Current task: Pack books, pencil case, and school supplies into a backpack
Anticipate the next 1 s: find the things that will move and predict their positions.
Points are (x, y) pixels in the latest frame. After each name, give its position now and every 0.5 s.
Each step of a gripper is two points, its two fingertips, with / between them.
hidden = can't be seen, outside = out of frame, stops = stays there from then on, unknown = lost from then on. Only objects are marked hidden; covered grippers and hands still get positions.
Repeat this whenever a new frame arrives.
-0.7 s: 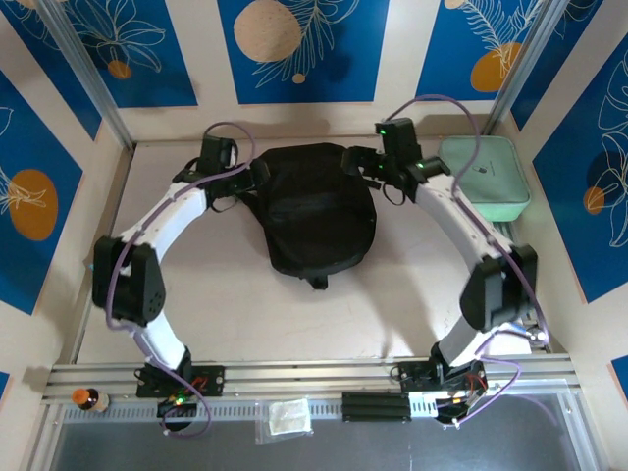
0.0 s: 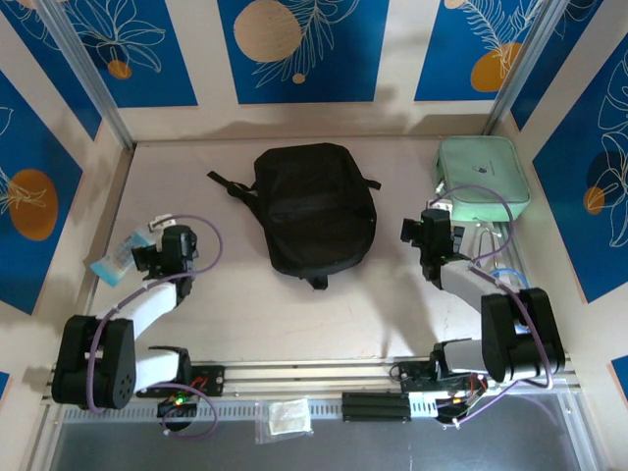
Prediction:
left gripper: (181, 258)/(167, 257) (197, 251)/(181, 251) (200, 247)/(184, 247)

